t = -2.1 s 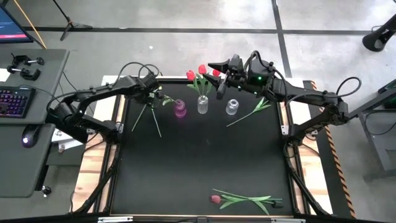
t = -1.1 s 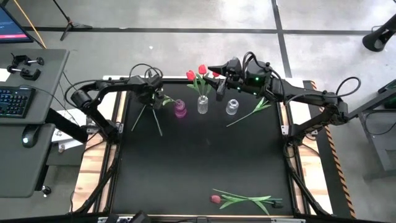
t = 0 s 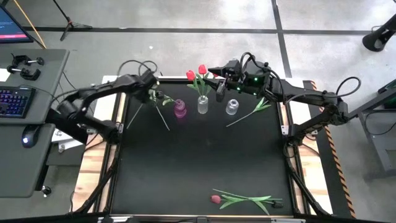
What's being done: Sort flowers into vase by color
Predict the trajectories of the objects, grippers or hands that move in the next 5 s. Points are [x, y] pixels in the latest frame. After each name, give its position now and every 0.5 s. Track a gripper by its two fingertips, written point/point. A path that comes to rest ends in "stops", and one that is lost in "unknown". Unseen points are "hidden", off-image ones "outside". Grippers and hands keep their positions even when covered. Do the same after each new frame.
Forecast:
black tulip: [142, 102] [148, 67] [164, 61] [168, 66] [170, 72] [172, 77] [177, 88] stops
robot's left gripper: [143, 100]/[144, 100] [150, 69]/[150, 69] [170, 62]/[170, 62] [172, 71]/[172, 71] [172, 74]/[172, 74] [174, 79]/[175, 79] [173, 78]/[176, 82] [157, 67]/[161, 72] [143, 57]/[144, 61] stops
robot's right gripper: [204, 79]/[208, 71] [204, 79]/[208, 71] [204, 79]/[208, 71] [204, 79]/[208, 71] [204, 79]/[208, 71] [204, 79]/[208, 71] [204, 79]/[208, 71] [208, 93]/[212, 85] [224, 126]/[227, 119] [243, 169]/[247, 163] [258, 201]/[261, 194]

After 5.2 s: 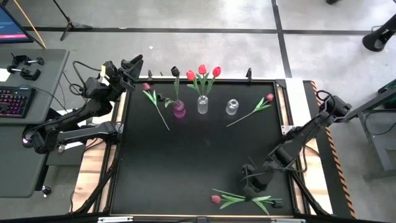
black tulip: [250, 199] [250, 199] [250, 199] [250, 199] [250, 199] [249, 199] [249, 198] [249, 192] [249, 180] [247, 174] [244, 177]
robot's right gripper: [245, 201]/[250, 197] [237, 204]/[245, 205] [251, 207]/[255, 206] [257, 200]/[257, 200] [257, 189]/[257, 189] [251, 188]/[251, 188] [274, 211]/[274, 211] [269, 198]/[269, 198] [273, 180]/[273, 180] [265, 164]/[265, 164] [248, 157]/[248, 157]

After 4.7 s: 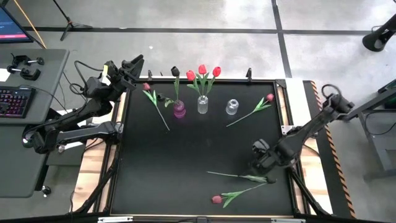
black tulip: [244, 177] [244, 177] [244, 177] [244, 177] [244, 177] [244, 177] [244, 172] [237, 157] [223, 147] [218, 145] [212, 141]
robot's left gripper: [143, 56]/[144, 59] [143, 56]/[144, 59] [143, 56]/[144, 59] [143, 56]/[144, 59] [143, 56]/[144, 59] [143, 56]/[144, 59] [163, 70]/[163, 75] [189, 98]/[191, 106] [197, 128]/[195, 136] [184, 106]/[183, 116] [192, 129]/[190, 138]
robot's right gripper: [259, 163]/[259, 163] [234, 163]/[234, 161] [242, 173]/[232, 162] [240, 168]/[232, 156] [244, 180]/[244, 167] [244, 178]/[245, 168] [250, 174]/[249, 173] [248, 154]/[248, 154] [229, 140]/[229, 139] [224, 139]/[224, 139] [216, 139]/[216, 139]

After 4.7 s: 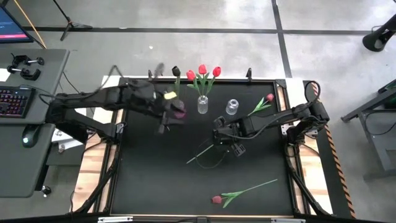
black tulip: [215, 144] [209, 140] [204, 137] [204, 138] [205, 139] [203, 138] [202, 135] [198, 134] [202, 126] [194, 134] [182, 146]
robot's left gripper: [184, 113]/[183, 122] [194, 132]/[192, 140] [198, 138]/[199, 144] [200, 136]/[201, 141] [200, 134]/[202, 139] [201, 133]/[203, 137] [202, 132]/[202, 132] [198, 132]/[198, 132] [198, 128]/[198, 128] [182, 84]/[182, 84] [178, 88]/[178, 88]
robot's right gripper: [221, 138]/[221, 138] [214, 134]/[214, 134] [211, 130]/[211, 130] [210, 132]/[210, 132] [210, 131]/[210, 131] [209, 131]/[209, 131] [209, 127]/[209, 126] [210, 129]/[207, 118] [210, 106]/[213, 92] [228, 80]/[235, 68] [224, 90]/[230, 78]

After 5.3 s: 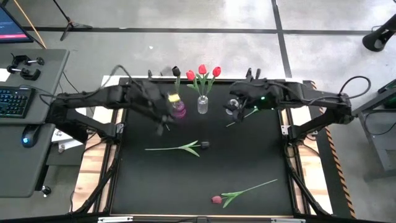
black tulip: [179, 148] [179, 148] [179, 148] [179, 148] [179, 148] [179, 149] [182, 147] [193, 127] [189, 82] [179, 76] [168, 70]
robot's left gripper: [179, 123]/[179, 123] [175, 133]/[175, 136] [165, 149]/[161, 157] [178, 154]/[177, 162] [182, 143]/[182, 150] [180, 144]/[181, 151] [181, 148]/[181, 149] [200, 132]/[200, 132] [192, 73]/[192, 73] [167, 65]/[167, 65] [170, 71]/[170, 71]
robot's right gripper: [223, 105]/[228, 93] [224, 107]/[228, 95] [228, 102]/[232, 90] [230, 103]/[233, 91] [231, 103]/[235, 92] [230, 103]/[235, 92] [230, 103]/[235, 92] [230, 101]/[234, 90] [230, 98]/[235, 87] [229, 97]/[235, 87] [225, 94]/[231, 84]

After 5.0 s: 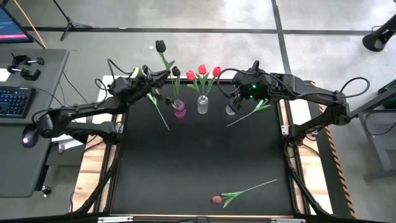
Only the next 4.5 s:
black tulip: [168, 70] [175, 71] [174, 70] [175, 71] [178, 77] [179, 86] [181, 90] [183, 94] stops
robot's left gripper: [170, 71]/[170, 71] [176, 72]/[176, 72] [174, 71]/[174, 71] [176, 73]/[176, 73] [177, 74]/[177, 74] [174, 76]/[177, 80] [153, 67]/[157, 73] [148, 82]/[156, 82] [147, 99]/[154, 98] [150, 102]/[154, 101]

